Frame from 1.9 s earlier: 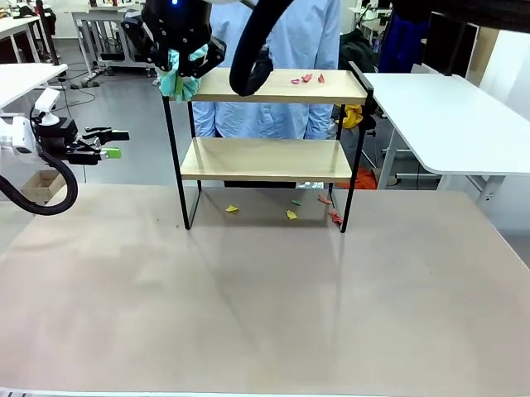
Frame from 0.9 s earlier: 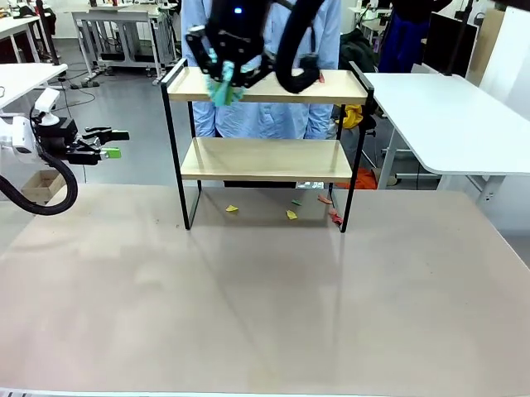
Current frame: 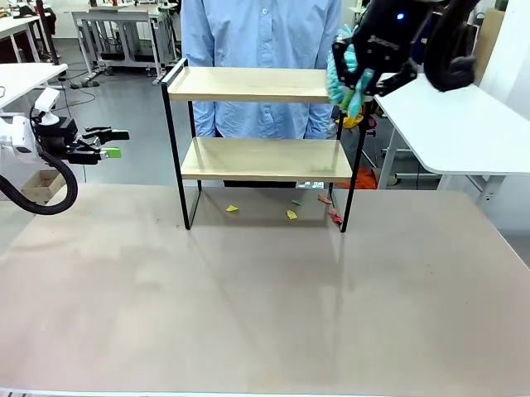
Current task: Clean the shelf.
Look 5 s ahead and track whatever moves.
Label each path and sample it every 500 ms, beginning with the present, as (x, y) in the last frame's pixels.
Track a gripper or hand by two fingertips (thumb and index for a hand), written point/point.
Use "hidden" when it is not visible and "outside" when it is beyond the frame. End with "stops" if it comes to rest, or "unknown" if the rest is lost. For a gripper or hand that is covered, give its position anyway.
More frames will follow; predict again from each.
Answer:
turquoise microfiber duster: (347, 73) (352, 72) (344, 51) (315, 49) (299, 124) (356, 227) (373, 268) stops
robot's right gripper: (353, 112)/(346, 109) (372, 97)/(365, 94) (365, 76)/(358, 73) (351, 64)/(346, 60) (396, 146)/(394, 145) (455, 231)/(454, 234) (463, 281)/(461, 284) stops

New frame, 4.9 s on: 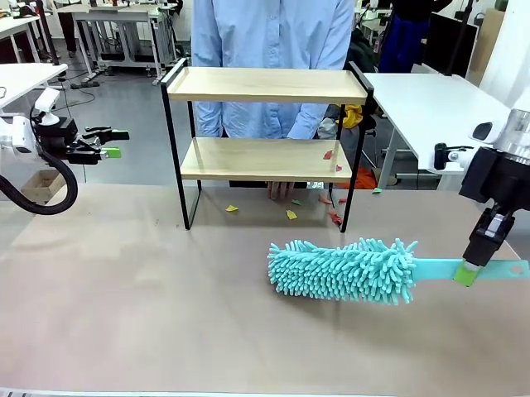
turquoise microfiber duster: (373, 270) (373, 270) (362, 266) (308, 244) (252, 226) (240, 224) (236, 217) (226, 208) (214, 199) (210, 204) (211, 211)
robot's right gripper: (463, 282)/(461, 285) (463, 282)/(461, 285) (462, 282)/(460, 284) (387, 258)/(382, 260) (289, 245)/(282, 246) (272, 244)/(265, 244) (263, 240)/(256, 240) (232, 229)/(225, 229) (209, 222)/(203, 222) (202, 228)/(197, 227) (203, 237)/(198, 237)

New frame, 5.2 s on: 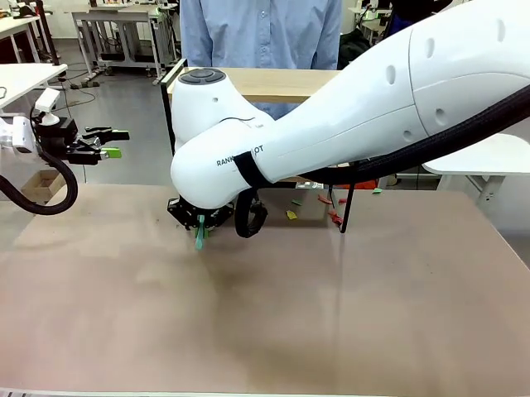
turquoise microfiber duster: (211, 211) (241, 213) (279, 215) (323, 217) (331, 216) (330, 209) (334, 210) (337, 229) (340, 247) (384, 259) (411, 266)
yellow paper scrap: (291, 215) hidden hidden hidden hidden hidden hidden hidden (339, 219) stops
green paper scrap: (296, 203) hidden hidden hidden hidden hidden hidden hidden (335, 207) stops
red paper scrap: (335, 218) (335, 218) hidden hidden hidden hidden hidden hidden (349, 222) stops
robot's right gripper: (202, 237)/(197, 237) (228, 239)/(222, 239) (286, 247)/(281, 246) (329, 253)/(324, 252) (340, 253)/(335, 252) (336, 236)/(331, 235) (352, 233)/(346, 233) (373, 250)/(368, 250) (408, 271)/(405, 272) (505, 277)/(504, 277) (523, 277)/(522, 277)

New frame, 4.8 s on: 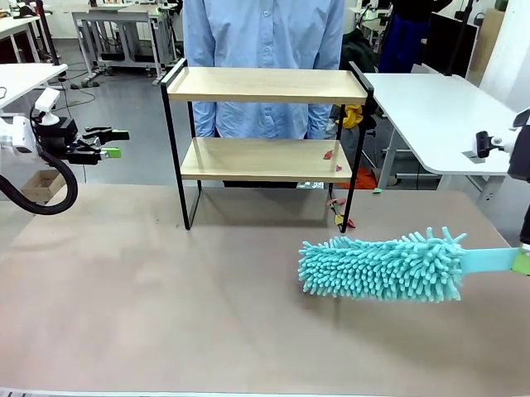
turquoise microfiber duster: (411, 265) (411, 268) (411, 268) (406, 234) (369, 198) (339, 181) stops
robot's left gripper: (120, 155)/(127, 137) (120, 155)/(127, 137) (120, 155)/(127, 137) (112, 149)/(121, 131) (94, 153)/(107, 139) (105, 175)/(118, 166) (124, 188)/(137, 186) (123, 186)/(135, 183) (153, 192)/(168, 180) (193, 205)/(205, 187) (225, 193)/(229, 175)
robot's right gripper: (524, 275)/(523, 275) (523, 278)/(521, 278) (523, 278)/(521, 278) (507, 245)/(505, 246) (452, 208)/(452, 211) (423, 188)/(425, 191) (430, 188)/(433, 191) stops

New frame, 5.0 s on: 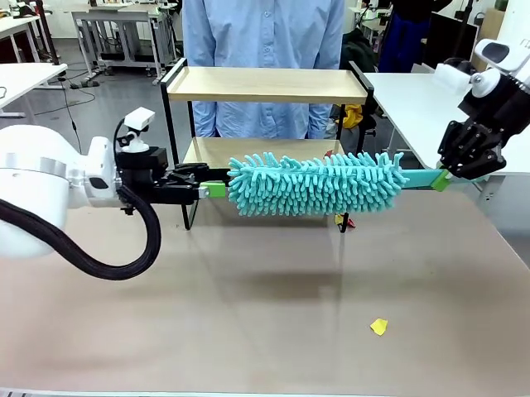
turquoise microfiber duster: (336, 183) (336, 183) (336, 183) (336, 183) (337, 185) (337, 186) (339, 187) (341, 189) (314, 124) (279, 41) (162, 5)
robot's left gripper: (225, 193)/(229, 175) (255, 196)/(259, 179) (281, 191)/(281, 183) (283, 190)/(283, 188) (283, 191)/(283, 188) (283, 192)/(283, 188) (283, 193)/(283, 189) (283, 193)/(283, 189) (280, 176)/(280, 173) (241, 42)/(239, 40) outside
robot's right gripper: (430, 186)/(432, 190) (430, 186)/(432, 190) (430, 186)/(432, 190) (430, 186)/(433, 190) (430, 188)/(433, 191) (428, 174)/(443, 193) (473, 123)/(486, 143) outside outside stops

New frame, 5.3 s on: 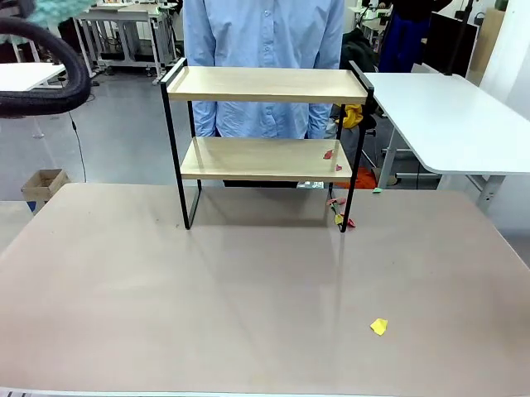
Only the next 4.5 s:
turquoise microfiber duster: (60, 2) (59, 48) (58, 95) (61, 110) (63, 114) (63, 114) (65, 113) (70, 113) (79, 114) (88, 116)
hand on the left: outside outside outside outside outside (102, 122)/(115, 137) (92, 86)/(106, 102) (96, 88)/(112, 103) (105, 89)/(120, 105) (116, 89)/(130, 106)
robot's left gripper: outside outside (35, 99)/(27, 99) (50, 118)/(42, 120) (48, 118)/(40, 119) (47, 118)/(40, 119) (52, 117)/(34, 120) (61, 114)/(26, 120) (7, 48)/outside outside

